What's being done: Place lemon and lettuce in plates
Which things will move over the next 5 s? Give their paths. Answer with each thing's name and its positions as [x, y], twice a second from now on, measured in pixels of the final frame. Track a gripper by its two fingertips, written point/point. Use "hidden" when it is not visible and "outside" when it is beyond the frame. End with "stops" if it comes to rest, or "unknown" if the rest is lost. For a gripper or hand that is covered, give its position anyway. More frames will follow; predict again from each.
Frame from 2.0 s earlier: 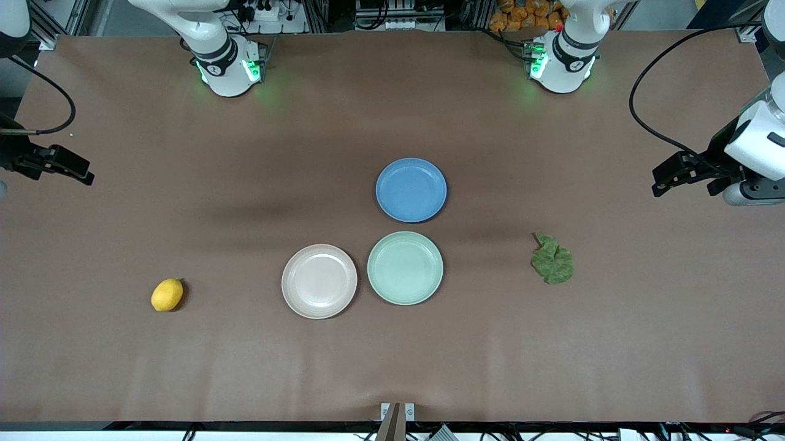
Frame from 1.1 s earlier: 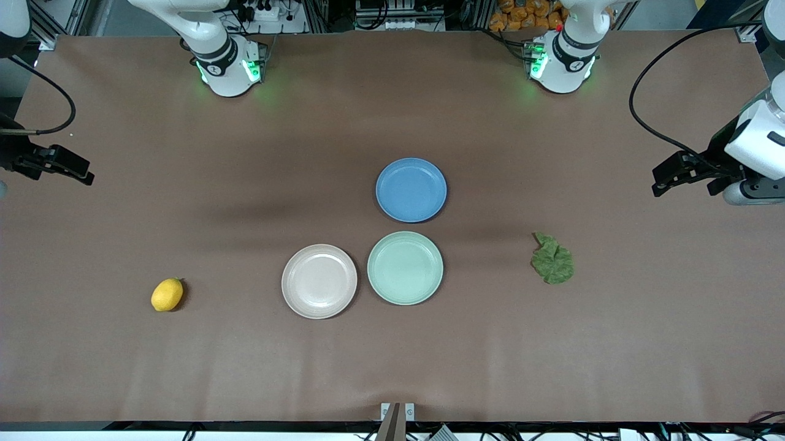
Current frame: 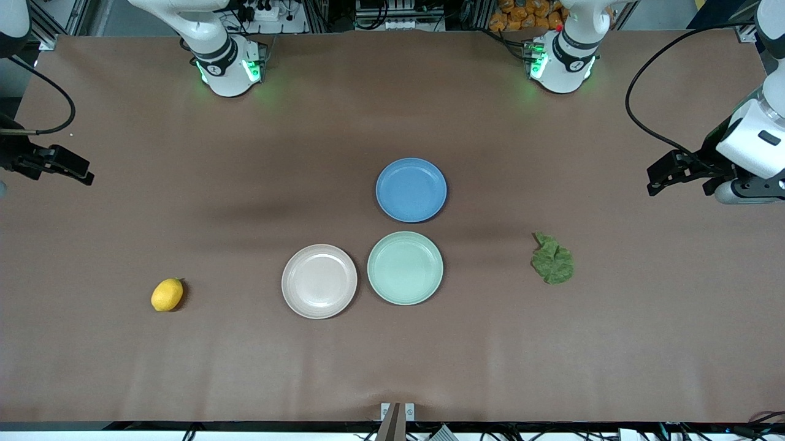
robot's left gripper: [651, 192]/[702, 191] [654, 192]/[704, 191] [652, 192]/[703, 191] [636, 214]/[682, 213] [617, 240]/[659, 239] [592, 252]/[629, 250] [569, 258]/[602, 255] [547, 269]/[578, 265] [543, 266]/[574, 263] [540, 263]/[571, 262] [544, 265]/[566, 266]
robot's right gripper: [42, 176]/[90, 180] [44, 177]/[92, 182] [56, 186]/[102, 190] [62, 182]/[107, 186] [68, 198]/[112, 203] [57, 202]/[99, 208] [59, 207]/[102, 211] [62, 213]/[105, 217] [60, 214]/[103, 218] [57, 213]/[100, 217] [41, 218]/[83, 224]

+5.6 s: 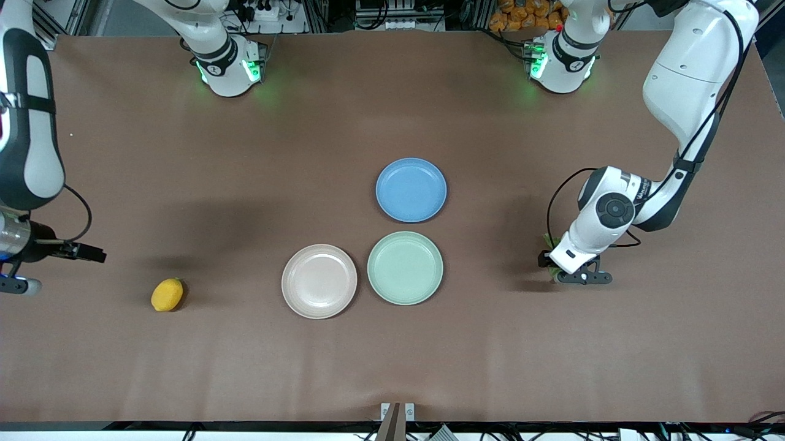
yellow lemon: [167, 294] [167, 294] [167, 294] [167, 294] [167, 294] [167, 294] [169, 295] [182, 295] [213, 293] [244, 291] [270, 287]
green lettuce leaf: [561, 262] hidden [559, 269] [532, 275] [484, 274] [440, 268] [418, 264] [405, 266] [409, 274] stops
robot's left gripper: [557, 267]/[558, 267] [566, 270]/[566, 270] [562, 279]/[562, 279] [536, 284]/[536, 284] [483, 280]/[483, 280] [444, 275]/[444, 275] [420, 271]/[420, 271] [406, 274]/[406, 274] [403, 278]/[416, 276] [394, 280]/[425, 274] [402, 276]/[434, 269]
robot's right gripper: [65, 252]/[103, 258] [102, 283]/[138, 286] [141, 295]/[175, 295] [144, 296]/[178, 296] [147, 292]/[180, 294] [151, 291]/[179, 293] [156, 292]/[178, 294] [171, 292]/[193, 294] [203, 287]/[224, 293] [234, 284]/[254, 294] [271, 279]/[286, 294]

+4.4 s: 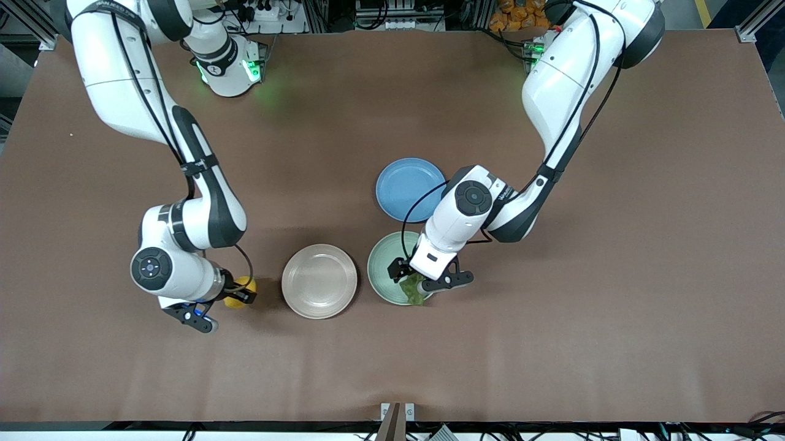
yellow lemon: [240, 292] [267, 288] [294, 284] [316, 282] [324, 282] stops
robot's left gripper: [395, 280]/[425, 274] [401, 277]/[432, 270] [423, 269]/[455, 264] [453, 272]/[487, 267] [482, 275]/[516, 270] [520, 279]/[554, 275] [539, 280]/[572, 273] [550, 281]/[582, 274] [564, 283]/[597, 275] [576, 282]/[611, 276] [574, 285]/[611, 279]
robot's right gripper: [231, 284]/[251, 294] [266, 280]/[281, 295] [301, 271]/[315, 288] [305, 275]/[320, 293] [287, 280]/[306, 304] [232, 293]/[257, 313] [172, 295]/[204, 308] [112, 288]/[147, 299] [109, 285]/[144, 296] [102, 277]/[137, 286] [93, 254]/[128, 261]

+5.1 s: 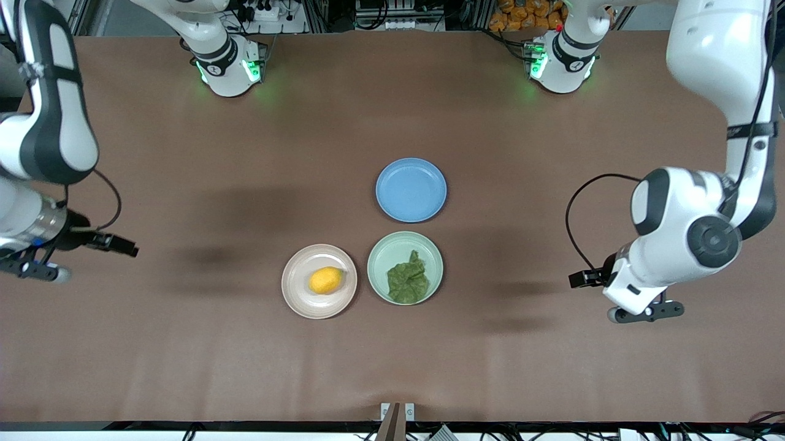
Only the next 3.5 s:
robot's left gripper: [576, 285]/[613, 279] [593, 267]/[634, 261] [608, 238]/[653, 231] [625, 207]/[672, 200] [638, 187]/[688, 184] [643, 181]/[694, 178] [642, 182]/[692, 178] [638, 184]/[688, 181]
robot's right gripper: [98, 246]/[134, 253] [125, 206]/[161, 210] [115, 189]/[158, 189] [99, 182]/[143, 183] [95, 176]/[140, 177] [89, 164]/[135, 165] [85, 163]/[131, 164] [75, 159]/[121, 162]

